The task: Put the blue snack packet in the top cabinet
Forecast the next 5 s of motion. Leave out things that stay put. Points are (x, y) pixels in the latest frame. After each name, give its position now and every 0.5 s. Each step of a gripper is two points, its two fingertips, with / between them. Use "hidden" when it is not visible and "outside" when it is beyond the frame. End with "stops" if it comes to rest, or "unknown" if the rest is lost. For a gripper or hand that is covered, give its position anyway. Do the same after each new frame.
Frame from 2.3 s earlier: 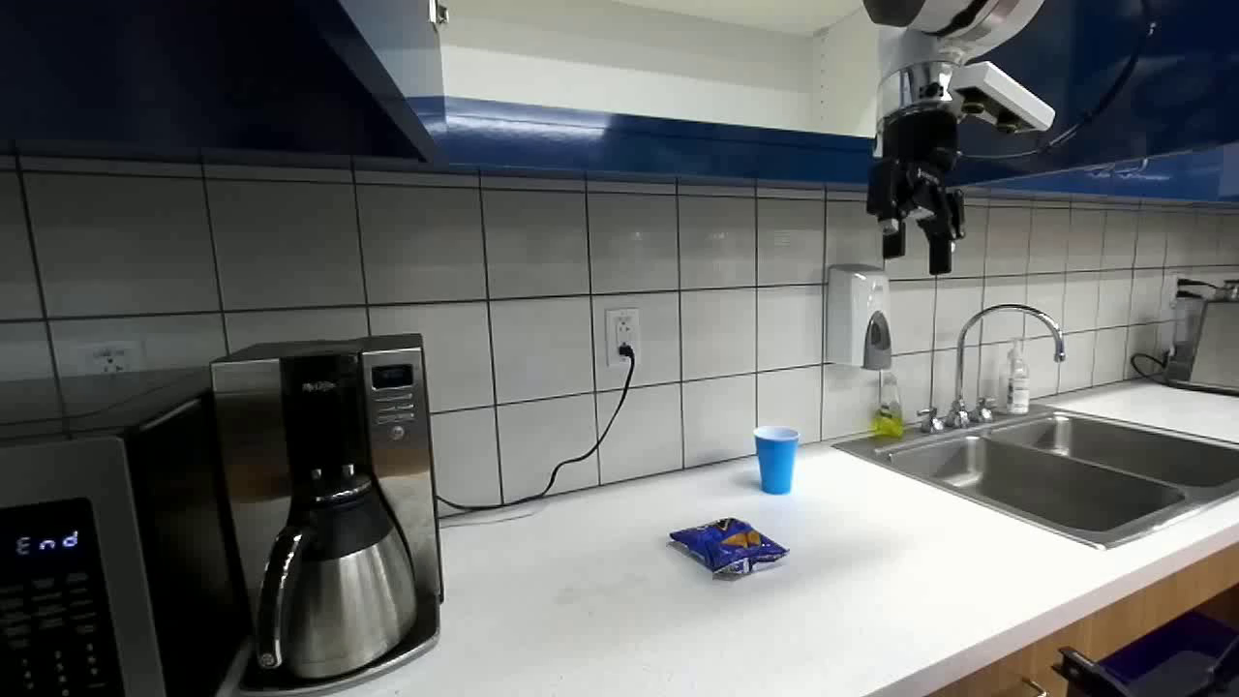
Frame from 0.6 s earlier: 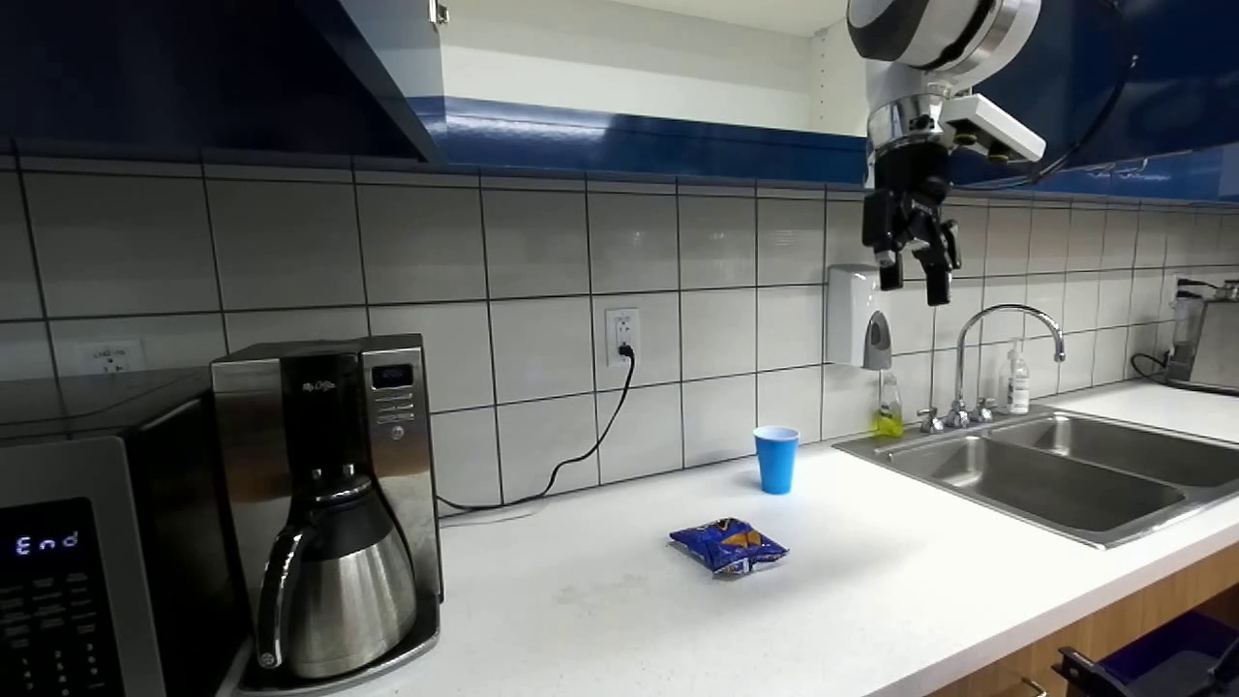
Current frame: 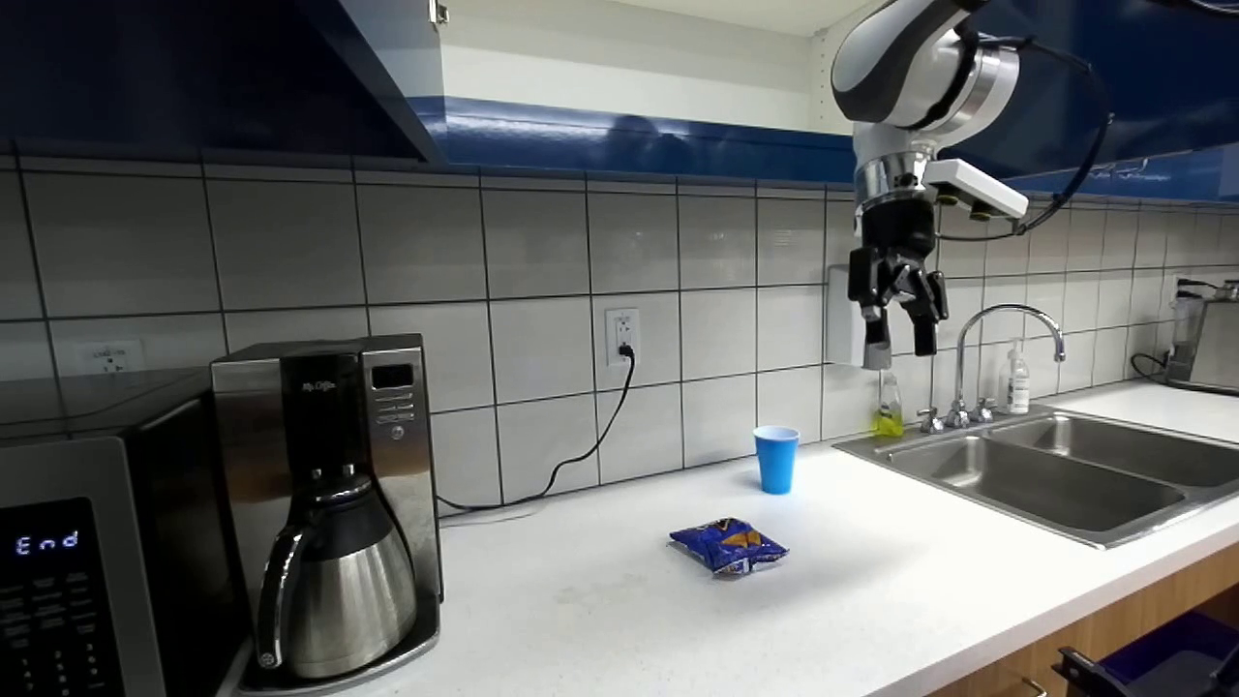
gripper: (923, 354)/(882, 343) (907, 390)/(865, 384) (908, 412)/(865, 408) (911, 442)/(869, 442) (905, 483)/(866, 488) (863, 519)/(825, 526) (814, 525)/(778, 534) (782, 526)/(747, 536) (759, 523)/(725, 532) (759, 524)/(727, 534) (759, 541)/(727, 553)

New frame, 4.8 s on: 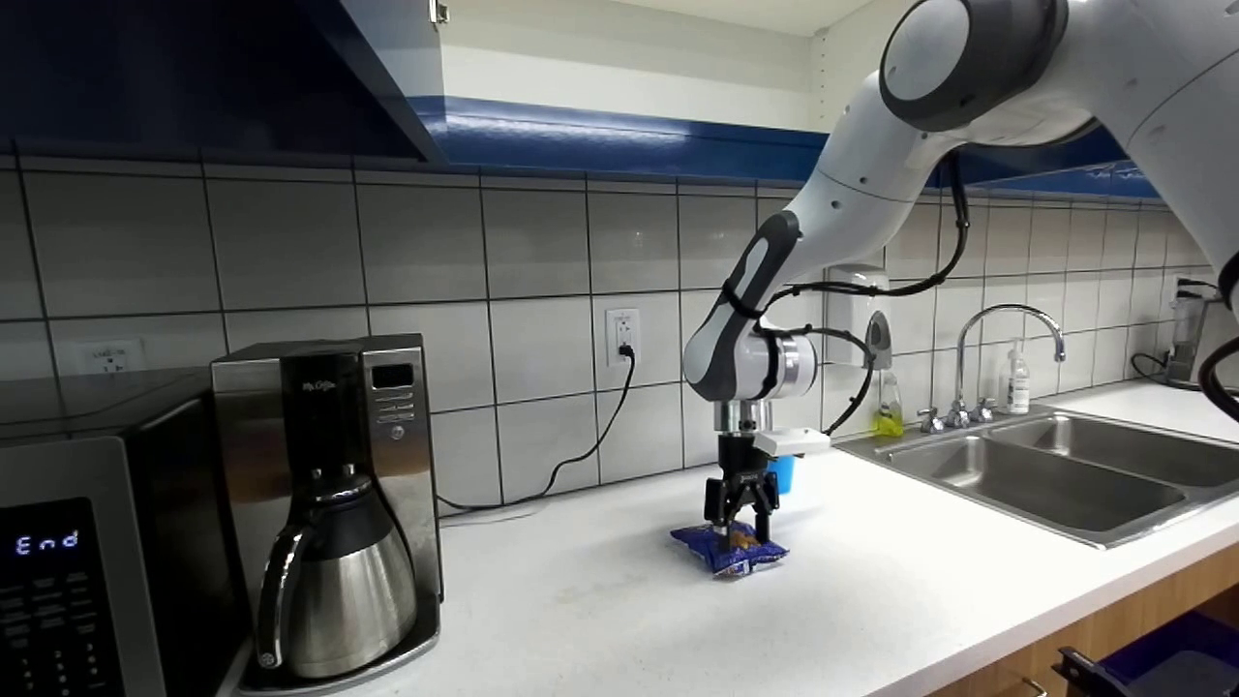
blue snack packet: (728, 546) (726, 542) (724, 538) (721, 530) (718, 524) (722, 512) (732, 498) (744, 484) (787, 480) (831, 478) (853, 470)
gripper: (761, 539)/(729, 551) (755, 537)/(724, 548) (747, 537)/(734, 541) (741, 529)/(741, 529) (740, 526)/(740, 527) (730, 513)/(730, 513) (729, 497)/(728, 498) (764, 485)/(764, 485) (807, 478)/(807, 478) (858, 479)/(858, 479) (881, 472)/(880, 472)

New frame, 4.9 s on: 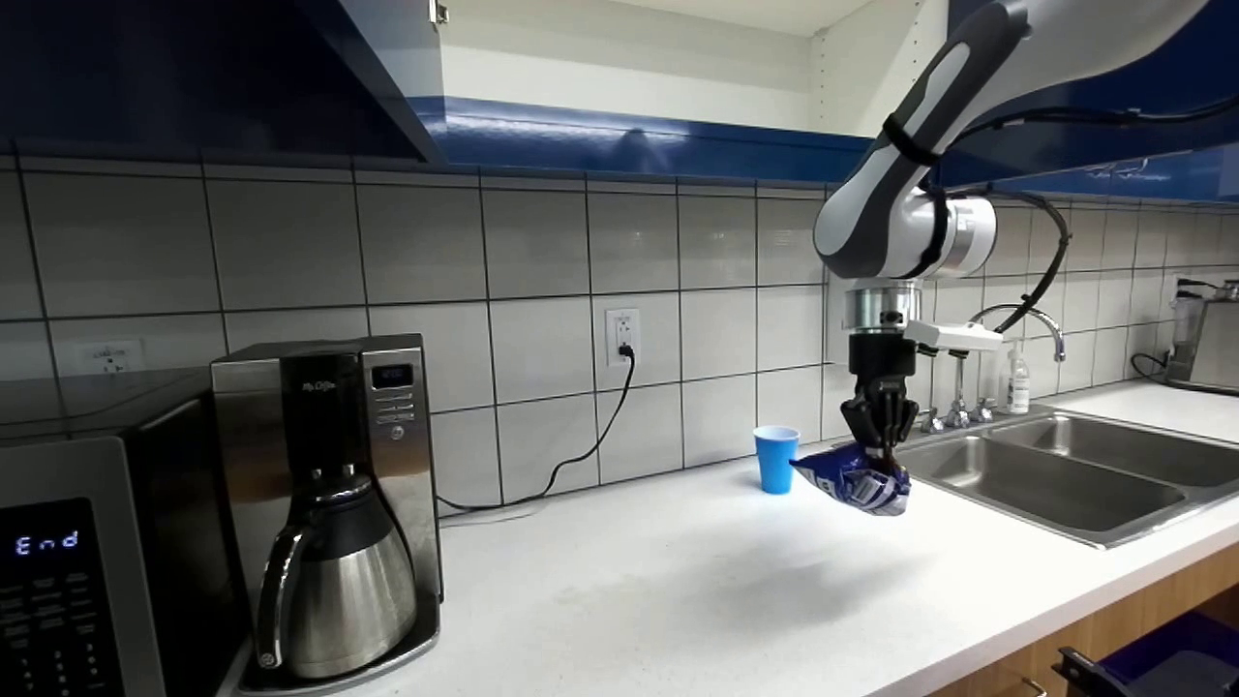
blue snack packet: (856, 478) (847, 449) (831, 409) (817, 371) (794, 329) (770, 287) (751, 242) (735, 200) (728, 184) (722, 175) (713, 163)
gripper: (881, 477)/(881, 477) (874, 449)/(874, 449) (863, 409)/(863, 410) (849, 370)/(848, 370) (820, 326)/(819, 326) (799, 286)/(799, 285) (777, 243)/(777, 243) (758, 200)/(758, 200) (753, 184)/(752, 183) (747, 176)/(746, 176) (737, 168)/(736, 168)

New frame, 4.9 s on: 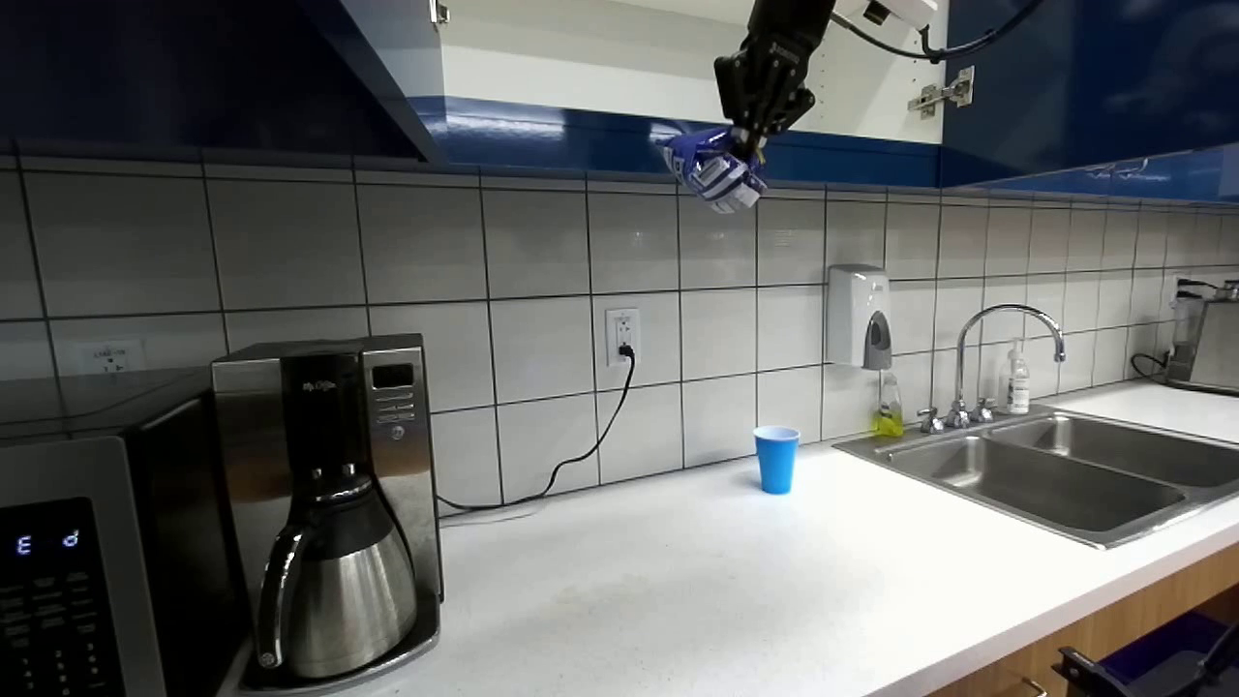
blue snack packet: (714, 167) (707, 135) (710, 19) (696, 15) (683, 31) (684, 50) (675, 39) (666, 36) (663, 51) (659, 67) (661, 86)
gripper: (738, 169)/(737, 169) (730, 136)/(730, 136) (734, 17)/(733, 16) (713, 9)/(712, 9) (691, 24)/(690, 23) (701, 54)/(701, 53) (686, 32)/(685, 32) (676, 34)/(675, 33) (670, 44)/(669, 44) (666, 63)/(665, 63) (667, 88)/(666, 88)

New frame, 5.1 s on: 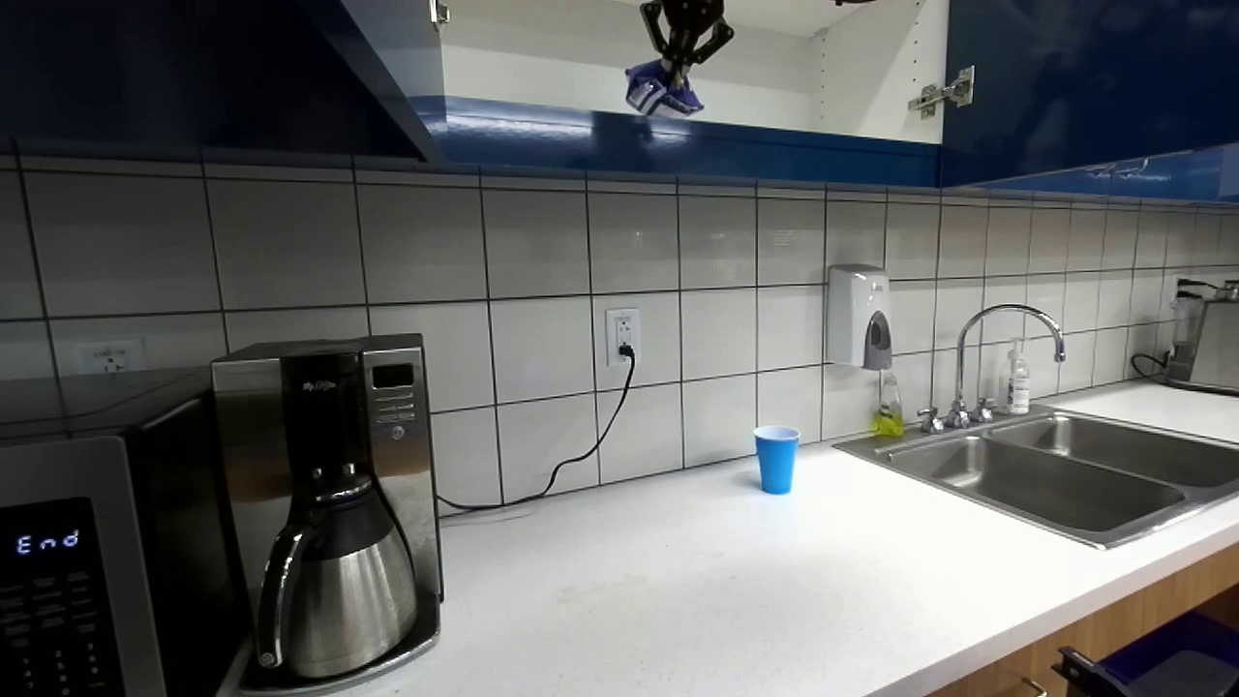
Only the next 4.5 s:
gripper: (669, 92)/(668, 91) (680, 96)/(664, 92) (698, 88)/(650, 76) (709, 60)/(652, 44) (731, 40)/(672, 23) (772, 37)/(711, 21) (819, 71)/(759, 58) (856, 130)/(800, 121) (892, 205)/(841, 198) (917, 250)/(867, 243)

